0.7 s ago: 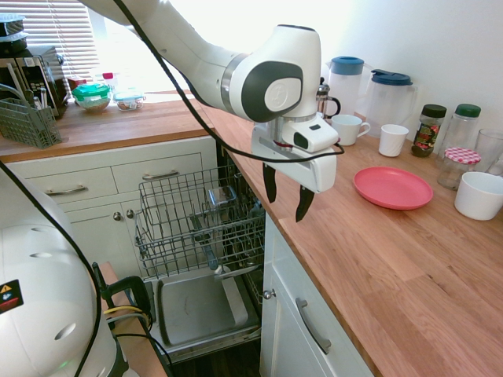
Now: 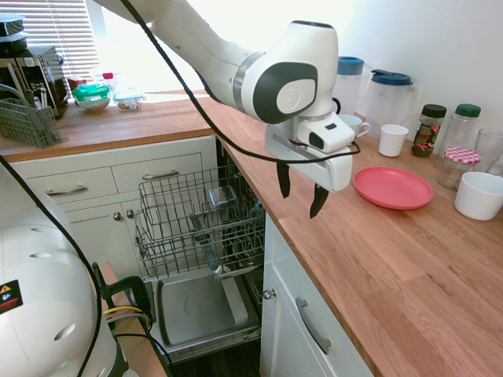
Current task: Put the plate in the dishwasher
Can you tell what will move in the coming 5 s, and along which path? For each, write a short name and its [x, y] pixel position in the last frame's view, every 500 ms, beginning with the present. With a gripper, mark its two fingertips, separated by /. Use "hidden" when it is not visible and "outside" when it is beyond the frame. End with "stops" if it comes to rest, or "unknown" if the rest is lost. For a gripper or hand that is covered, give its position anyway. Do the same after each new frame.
red plate: [393, 188] [393, 188] [393, 188] [393, 188] [393, 188] [392, 187] [392, 187] [391, 184] [374, 165] [343, 133] [316, 105]
gripper: [314, 215]/[288, 196] [348, 198]/[323, 179] [394, 196]/[372, 173] [406, 212]/[390, 186] [413, 218]/[401, 191] [415, 217]/[403, 191] [412, 213]/[406, 198] [411, 205]/[410, 202] [414, 178]/[414, 178] [394, 114]/[394, 114] [342, 87]/[342, 87]

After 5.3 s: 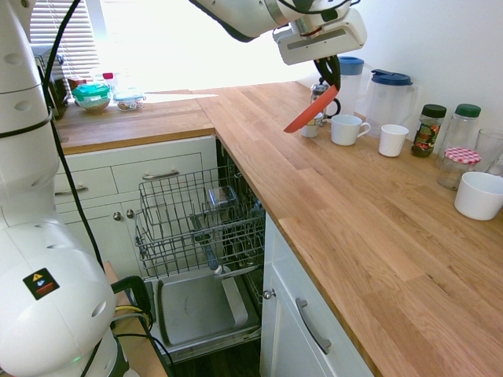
red plate: [311, 109] [264, 111] [218, 119] [205, 129] [195, 141] [187, 175] [182, 185] [178, 188] [177, 196] [179, 203] [179, 205]
gripper: [337, 86]/[337, 86] [278, 82]/[278, 82] [227, 86]/[227, 86] [212, 90]/[212, 90] [192, 110]/[192, 110] [185, 146]/[185, 146] [182, 158]/[182, 158] [175, 160]/[175, 160] [169, 169]/[169, 169] [171, 179]/[171, 179] [173, 179]/[173, 179]

